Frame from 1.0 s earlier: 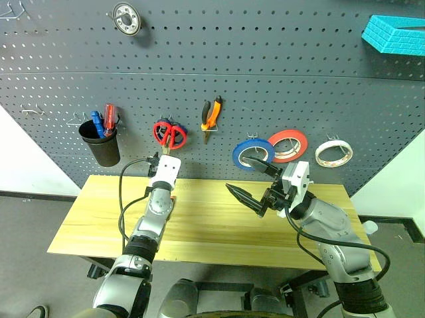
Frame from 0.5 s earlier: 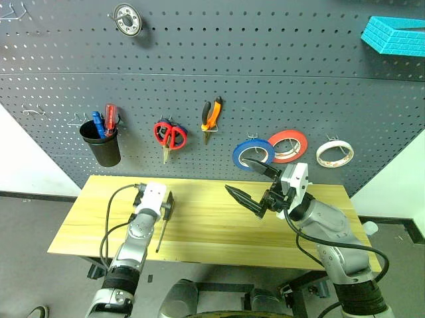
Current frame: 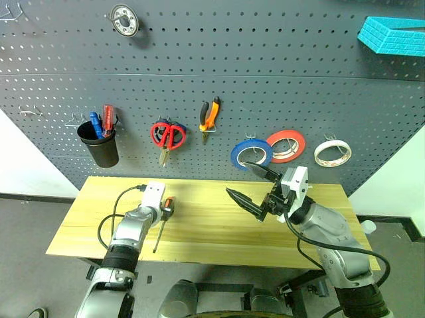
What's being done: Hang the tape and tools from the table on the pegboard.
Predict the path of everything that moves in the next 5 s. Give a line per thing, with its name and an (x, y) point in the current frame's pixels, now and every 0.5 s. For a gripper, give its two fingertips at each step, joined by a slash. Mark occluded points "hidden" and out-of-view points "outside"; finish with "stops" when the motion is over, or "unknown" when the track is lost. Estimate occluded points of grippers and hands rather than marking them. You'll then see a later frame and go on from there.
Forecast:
orange and black screwdriver: (166, 216) (166, 216) (166, 216) (166, 216) (166, 213) (166, 200) (166, 185) (150, 161) (134, 136) (114, 105) (82, 85)
left gripper: (146, 202)/(173, 202) (149, 209)/(174, 211) (154, 211)/(171, 212) (158, 212)/(169, 213) (162, 211)/(167, 211) (163, 197)/(168, 198) (163, 182)/(169, 184) (145, 160)/(153, 161) (128, 138)/(138, 139) (106, 109)/(118, 110) (76, 89)/(87, 89)
right gripper: (226, 189)/(242, 162) (226, 189)/(243, 162) (227, 190)/(244, 164) (229, 191)/(246, 165) (229, 192)/(246, 166) (229, 191)/(246, 165) (228, 189)/(246, 164) (228, 189)/(244, 163) (228, 189)/(243, 163) (226, 185)/(241, 158) (225, 168)/(240, 141)

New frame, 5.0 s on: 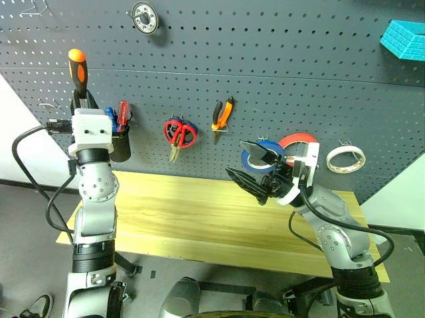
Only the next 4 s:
orange and black screwdriver: (82, 85) (88, 90) (97, 102) (92, 107) hidden (122, 127) (127, 125) (97, 135) (83, 140)
left gripper: (76, 89)/(87, 89) (84, 94)/(94, 94) (93, 105)/(102, 105) (88, 110)/(98, 110) (69, 100)/(100, 101) (69, 67)/(107, 74) (140, 171)/(181, 180) (149, 204)/(183, 211) (160, 203)/(194, 209)
right gripper: (225, 168)/(240, 141) (226, 170)/(241, 144) (228, 173)/(243, 147) (228, 176)/(243, 150) (226, 176)/(241, 150) (224, 172)/(239, 146) (240, 184)/(260, 165) (264, 215)/(288, 209) (252, 207)/(275, 200)

